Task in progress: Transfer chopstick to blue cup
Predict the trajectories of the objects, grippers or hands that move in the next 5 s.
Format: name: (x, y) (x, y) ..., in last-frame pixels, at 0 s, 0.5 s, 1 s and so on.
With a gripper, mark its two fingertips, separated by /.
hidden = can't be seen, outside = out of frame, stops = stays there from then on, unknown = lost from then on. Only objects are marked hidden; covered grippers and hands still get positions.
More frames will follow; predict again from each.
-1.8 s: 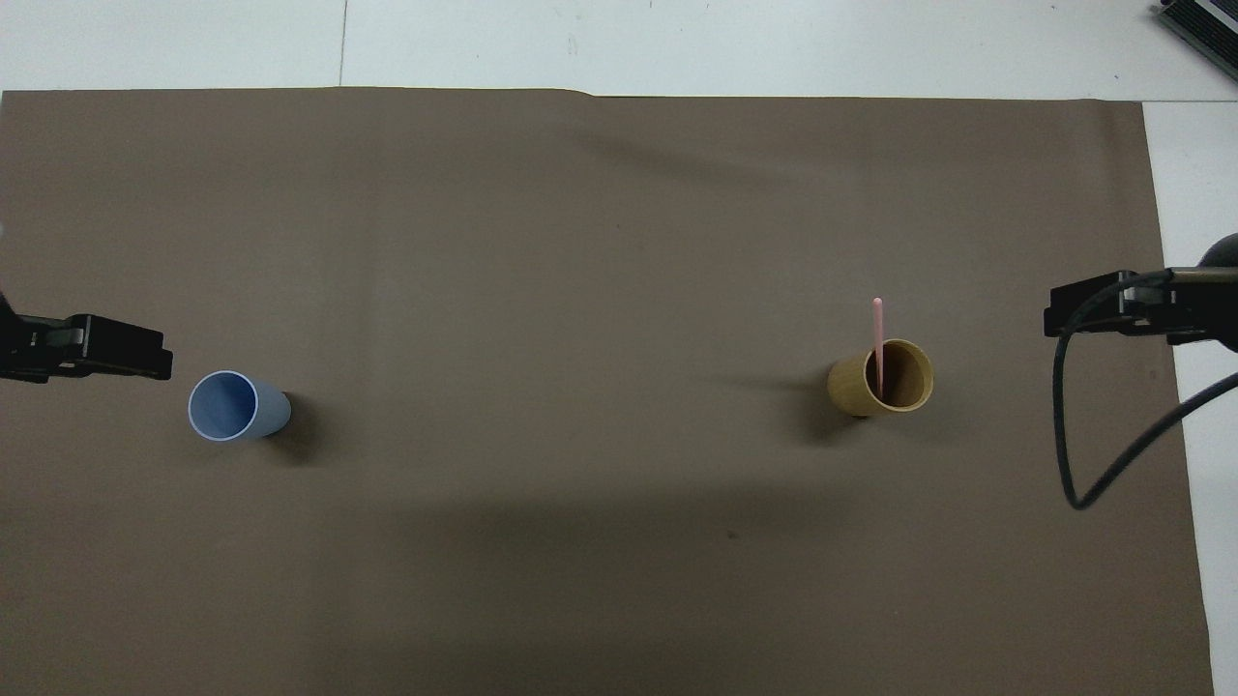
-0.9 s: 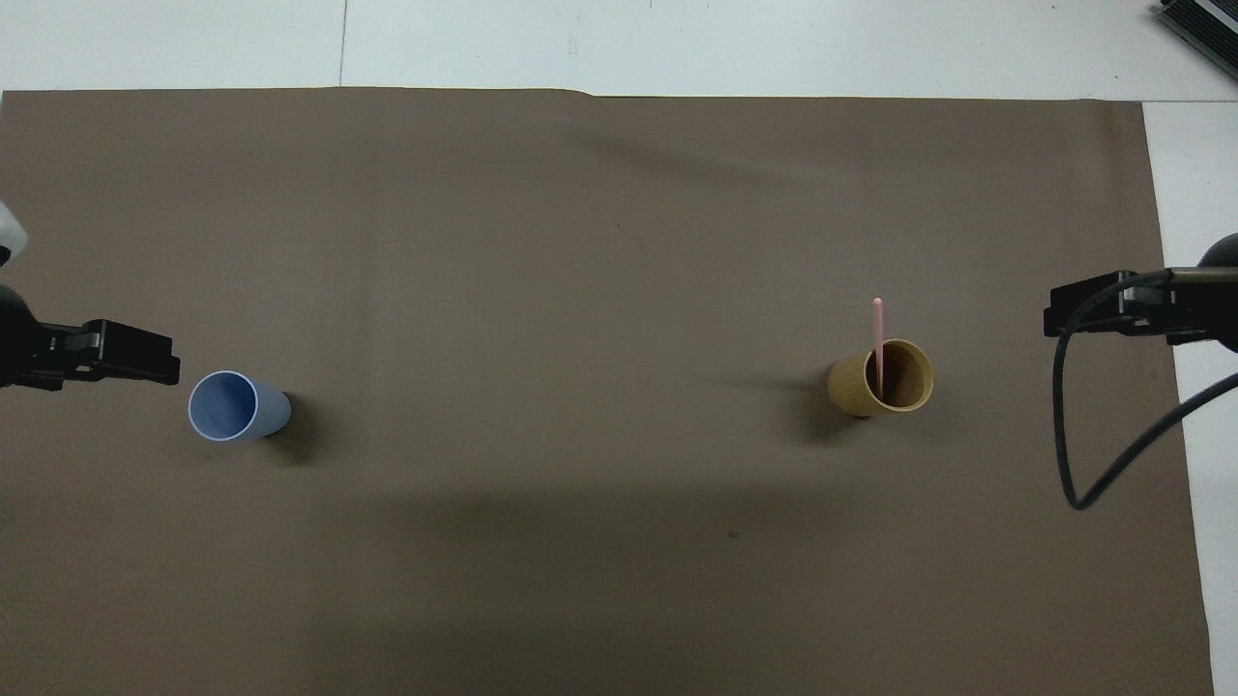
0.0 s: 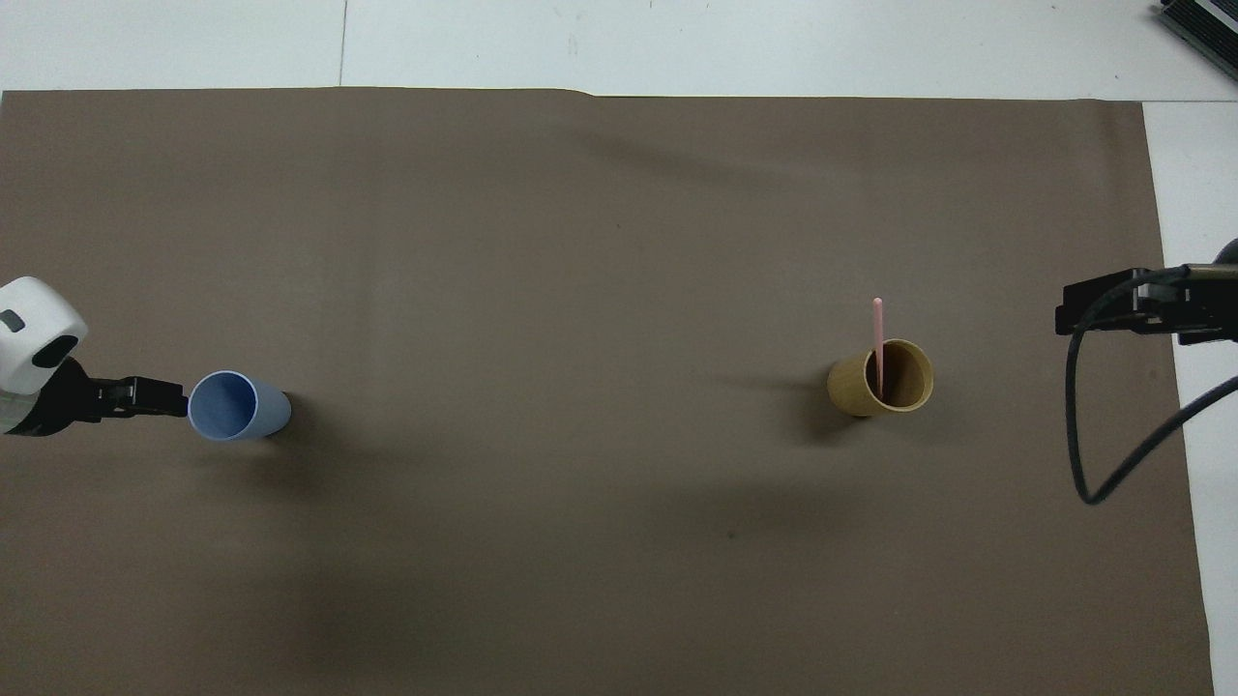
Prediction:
blue cup: (238, 406) (236, 411) (235, 418) (236, 426) (263, 419) (367, 407) (474, 396) (498, 392) stops
robot's left gripper: (177, 405)/(95, 411) (211, 427)/(141, 432) (196, 430)/(174, 431) (189, 430)/(180, 430) (191, 426)/(187, 427) (330, 408)/(326, 409) (477, 409)/(473, 410) (467, 403)/(463, 404) (468, 404)/(465, 406) (471, 404)/(462, 408) (487, 397)/(445, 418)
robot's right gripper: (1182, 329)/(1065, 320) (1188, 329)/(1071, 319) (1188, 329)/(1071, 319) (1188, 329)/(1071, 319) (1188, 329)/(1071, 319) (1188, 330)/(1071, 320) (1186, 326)/(1069, 317) (1116, 286)/(1008, 281) (967, 231)/(872, 242) (909, 255)/(836, 267) (906, 283)/(849, 293)

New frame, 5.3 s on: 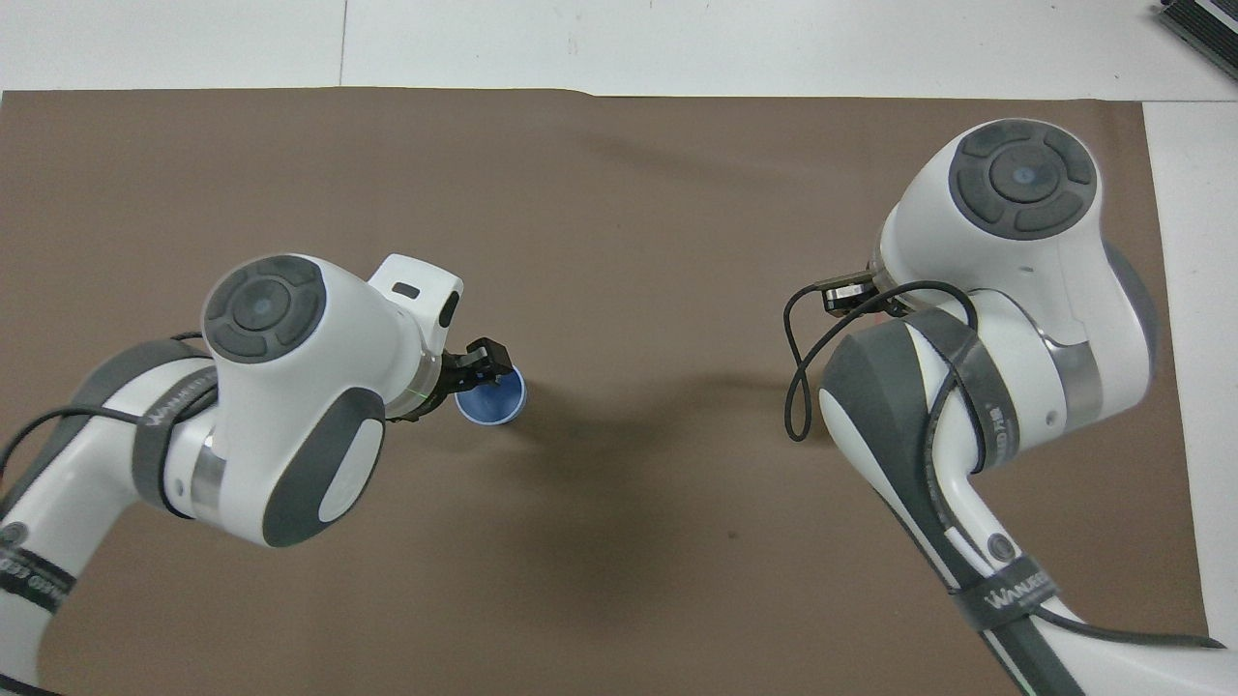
pink chopstick: hidden hidden hidden (885, 345) (901, 341) (906, 340) (866, 355) (714, 365) (587, 372) (537, 384) (504, 388)
robot's left gripper: (487, 377)/(414, 408) (279, 333)/(177, 336) (140, 345)/(27, 346) (128, 361)/(15, 356) (133, 361)/(22, 357) (109, 361)/outside stops
robot's right gripper: (904, 298)/(858, 306) (885, 305)/(877, 306) (886, 304)/(878, 305) (898, 299)/(889, 300) (932, 287)/(923, 288) (971, 283)/(961, 282) (936, 315)/(926, 316) (762, 335)/(751, 336) (626, 366)/(615, 366) (552, 380)/(542, 381) (511, 383)/(502, 383)

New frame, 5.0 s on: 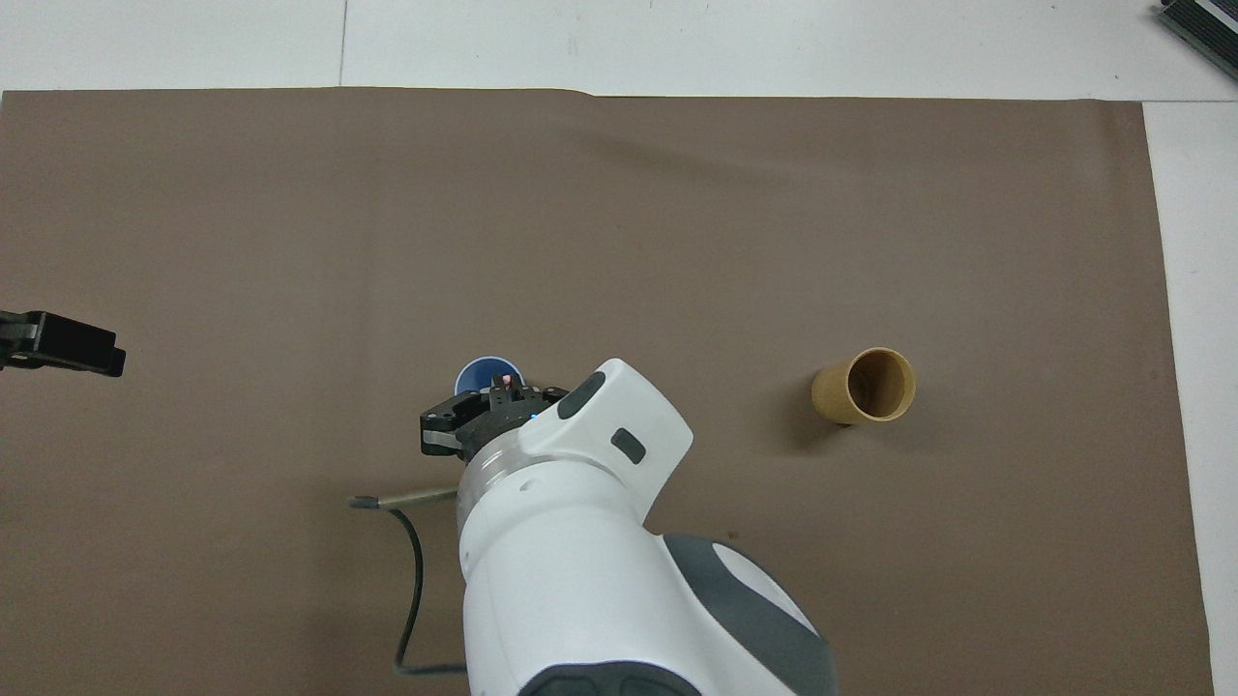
robot's right gripper: (512, 384)/(503, 384) (502, 369)/(492, 369) (500, 362)/(491, 363) (502, 364)/(490, 365) (509, 365)/(485, 366) (536, 366)/(468, 369) (672, 349)/(570, 339) (899, 324)/(793, 320) (1030, 307)/(922, 307) (1101, 308)/(989, 306) (1100, 307)/(989, 305)

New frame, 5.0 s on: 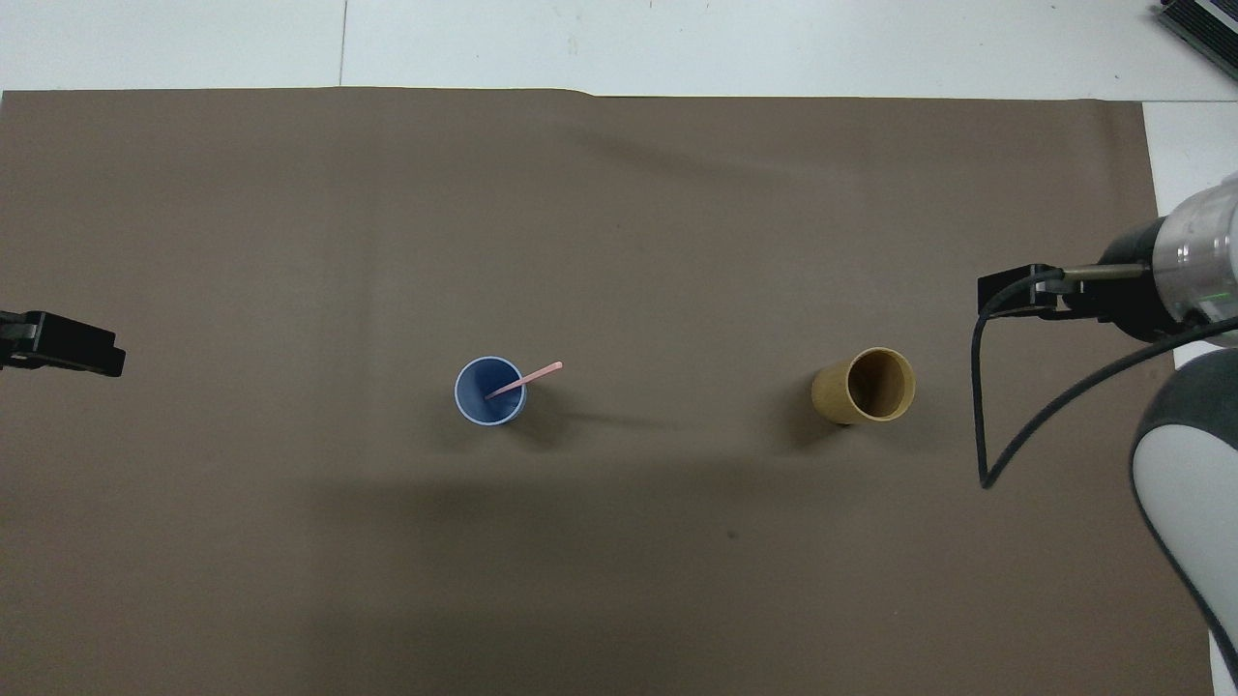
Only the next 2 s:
robot's right gripper: (1100, 307)/(989, 305) (1103, 306)/(991, 304) (1111, 317)/(997, 316) (1115, 315)/(1002, 311) (1132, 315)/(1020, 307)

